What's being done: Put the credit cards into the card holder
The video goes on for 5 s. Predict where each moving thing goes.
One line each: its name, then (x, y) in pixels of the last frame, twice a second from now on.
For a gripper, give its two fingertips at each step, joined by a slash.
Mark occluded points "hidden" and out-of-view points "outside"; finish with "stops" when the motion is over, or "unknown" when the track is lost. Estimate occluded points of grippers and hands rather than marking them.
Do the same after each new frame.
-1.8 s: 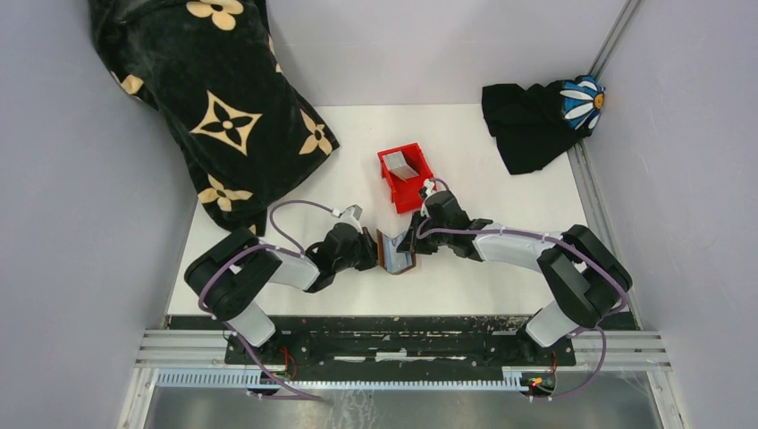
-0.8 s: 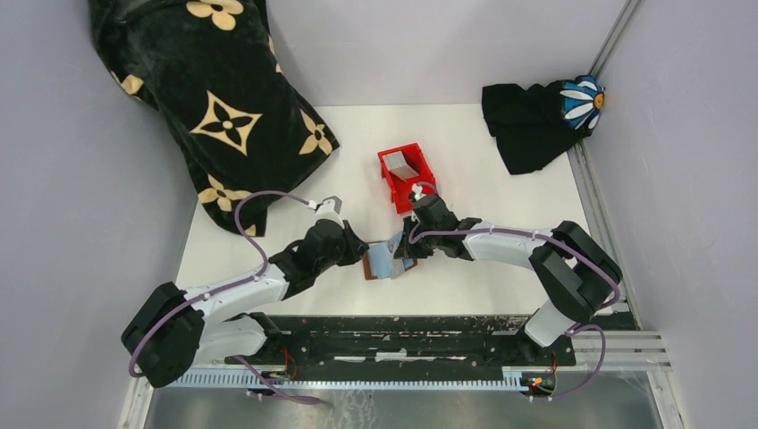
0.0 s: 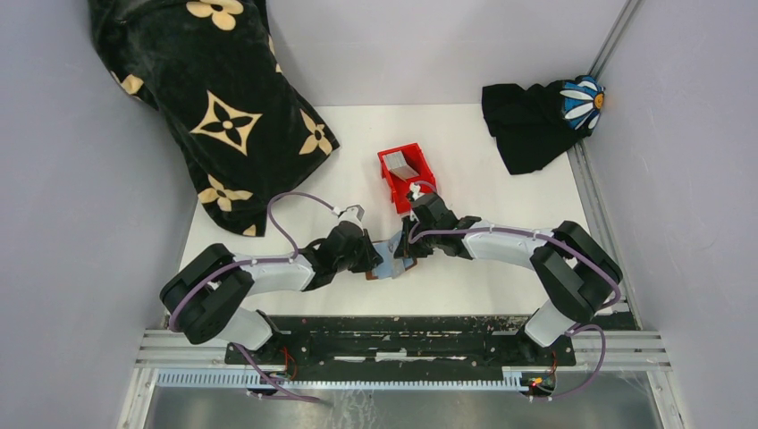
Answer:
silver credit card: (397, 248) (398, 244) (398, 241) (395, 239) (392, 238) (390, 237) stops
robot's left gripper: (380, 259)/(381, 259) (376, 256)/(377, 256) (375, 255)/(376, 255) (371, 253)/(372, 253) (357, 252)/(366, 251) (353, 254)/(361, 253) stops
robot's right gripper: (396, 255)/(396, 255) (401, 249)/(401, 249) (401, 241)/(401, 241) (395, 241)/(395, 241) (392, 241)/(392, 241) (390, 239)/(390, 239) (389, 238)/(389, 238) stops

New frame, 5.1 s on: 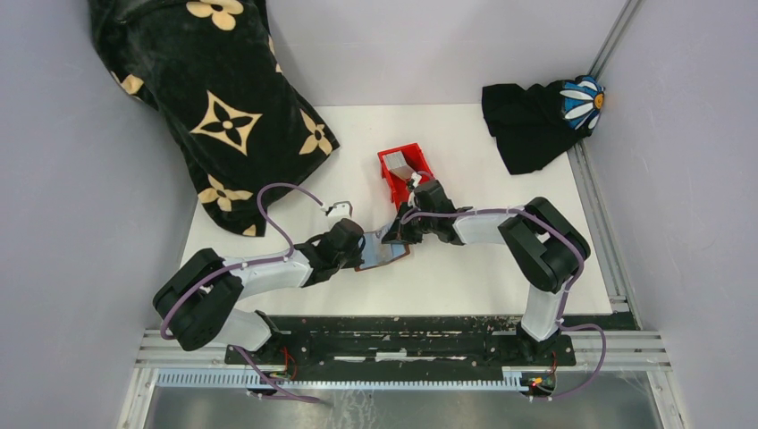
silver credit card: (384, 239) (381, 241) (379, 243) (375, 245) (373, 247) (374, 250) (375, 250) (375, 250) (372, 252) stops
robot's left gripper: (356, 254)/(359, 253) (356, 254)/(359, 253) (356, 254)/(359, 253) (355, 254)/(358, 254) (356, 254)/(358, 254) (359, 254)/(360, 254) (359, 254)/(360, 254) (359, 254)/(360, 254) (360, 254)/(360, 254) (354, 257)/(356, 257) (344, 262)/(346, 262)

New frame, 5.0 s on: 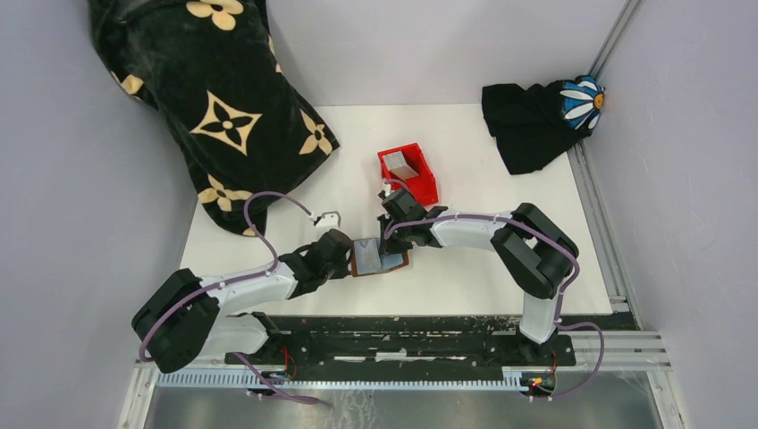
robot's left gripper: (344, 263)/(345, 263) (348, 259)/(348, 259) (350, 260)/(350, 260) (350, 259)/(350, 259) (341, 253)/(343, 253) (347, 232)/(351, 231) (376, 234)/(379, 234) (391, 246)/(393, 246) (398, 251)/(399, 251) stops
robot's right gripper: (380, 253)/(380, 253) (380, 255)/(380, 255) (381, 257)/(381, 257) (381, 258)/(381, 258) (382, 246)/(385, 245) (384, 214)/(390, 212) (400, 173)/(407, 172) (402, 160)/(410, 159) (403, 155)/(411, 155) (401, 156)/(408, 155) (402, 155)/(403, 156)

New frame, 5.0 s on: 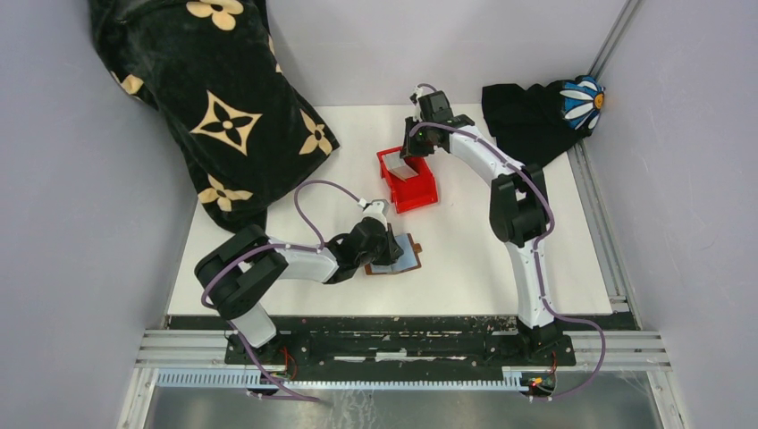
black credit card: (405, 172) (405, 168) (406, 166) (407, 164) (411, 163) (413, 163) (411, 170) (407, 197) (402, 223) (397, 233) (398, 243)
robot's left gripper: (400, 251)/(401, 251) (401, 251)/(402, 251) (401, 251)/(402, 251) (401, 251)/(402, 251) (400, 250)/(402, 250) (396, 245)/(399, 245) (393, 243)/(397, 243) (384, 255)/(387, 255) (382, 255)/(384, 255) stops
robot's right gripper: (402, 155)/(404, 155) (400, 156)/(402, 156) (402, 157)/(402, 157) (407, 157)/(407, 157) (417, 157)/(417, 157) (416, 148)/(416, 148) (415, 152)/(415, 152) (409, 192)/(409, 192) (406, 214)/(406, 214) (401, 226)/(401, 226) (401, 234)/(401, 234)

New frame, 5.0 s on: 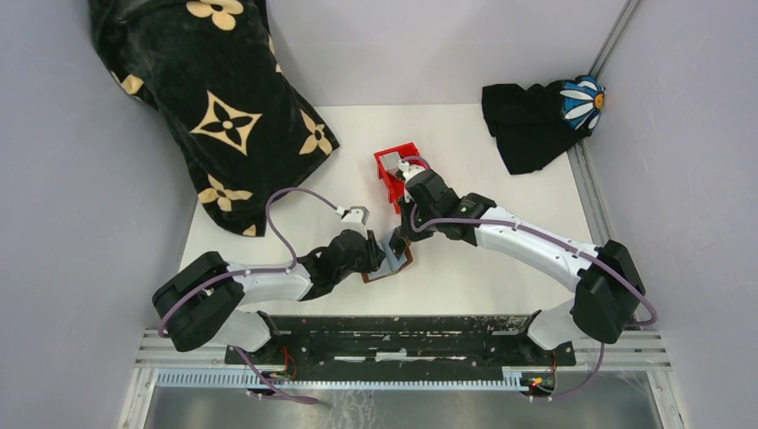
black credit card: (398, 243) (399, 244) (398, 245) (397, 245) (397, 245) (398, 248) (398, 249) (390, 247) (383, 247) (377, 246) (373, 248)
robot's left gripper: (378, 253)/(384, 254) (369, 241)/(387, 244) (382, 237)/(395, 242) (387, 237)/(395, 241) (390, 242)/(395, 245) (395, 246)/(396, 246) (395, 246)/(395, 246) (385, 244)/(385, 244) (379, 242)/(379, 242) (373, 242)/(373, 242) (370, 245)/(370, 245)
robot's right gripper: (401, 233)/(401, 233) (404, 234)/(404, 234) (402, 234)/(402, 234) (404, 233)/(404, 233) (401, 232)/(401, 232) (401, 233)/(401, 233) (400, 231)/(400, 231) (400, 222)/(403, 222) (384, 231)/(386, 230) (388, 245)/(388, 245) (397, 248)/(397, 248)

